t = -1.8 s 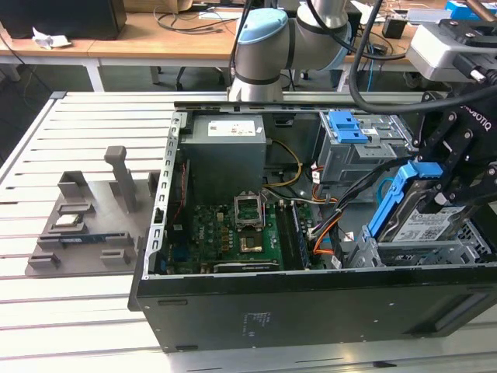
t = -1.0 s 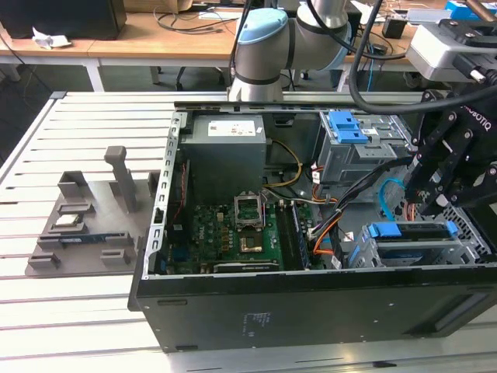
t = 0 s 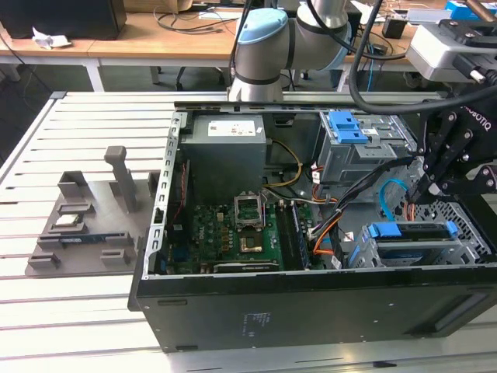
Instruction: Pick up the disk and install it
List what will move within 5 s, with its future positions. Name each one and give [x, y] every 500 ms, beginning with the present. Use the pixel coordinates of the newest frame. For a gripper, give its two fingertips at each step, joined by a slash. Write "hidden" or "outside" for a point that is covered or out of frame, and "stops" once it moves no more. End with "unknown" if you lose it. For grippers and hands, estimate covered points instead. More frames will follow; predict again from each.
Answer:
gripper: [420, 198]/[420, 198] [420, 198]/[421, 198] [429, 194]/[429, 194] [433, 188]/[433, 188] [436, 183]/[436, 183] [436, 179]/[436, 179] [436, 179]/[436, 179] [432, 173]/[440, 185] [428, 175]/[435, 185] [427, 181]/[435, 191] [430, 184]/[432, 188]

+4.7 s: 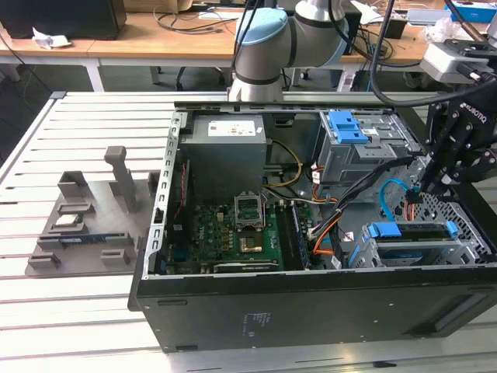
red and orange power cable: [410, 208] [413, 209] [415, 209] [417, 210] [416, 211] [416, 212] [415, 213] [415, 214] [417, 214] stops
gripper: [427, 181]/[435, 191] [429, 187]/[431, 190] [436, 205]/[438, 209] [435, 214]/[438, 217] [433, 215]/[435, 219] [431, 217]/[433, 221] [427, 220]/[429, 224] [425, 219]/[429, 225] [431, 209]/[437, 218] [445, 198]/[445, 198] [446, 196]/[446, 197]

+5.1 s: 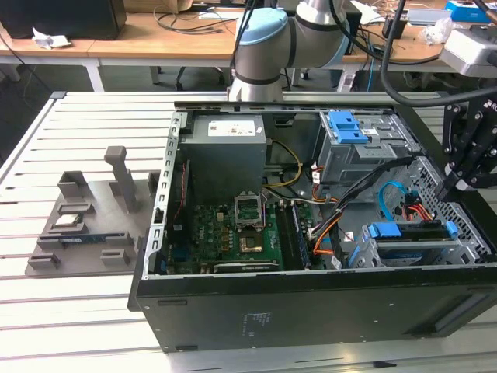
blue SATA cable: [392, 198] [392, 198] [392, 198] [392, 198] [392, 198] [394, 200] [395, 202] [396, 204] stops
gripper: [446, 196]/[446, 197] [446, 195]/[447, 197] [439, 189]/[448, 201] [418, 187]/[427, 199] [410, 192]/[419, 204] [413, 196]/[415, 200] [413, 203]/[416, 207] [414, 210]/[417, 214] [416, 215]/[419, 218] stops

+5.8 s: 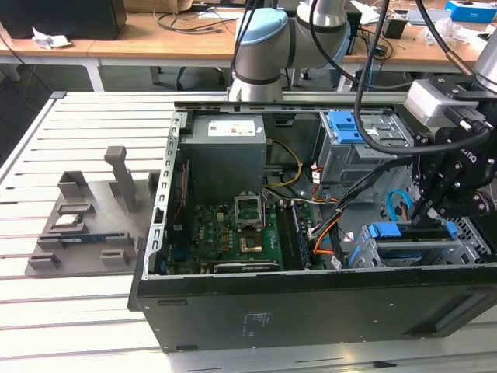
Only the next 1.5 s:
gripper: [417, 219]/[420, 222] [416, 220]/[419, 224] [415, 217]/[421, 225] [426, 201]/[433, 209]

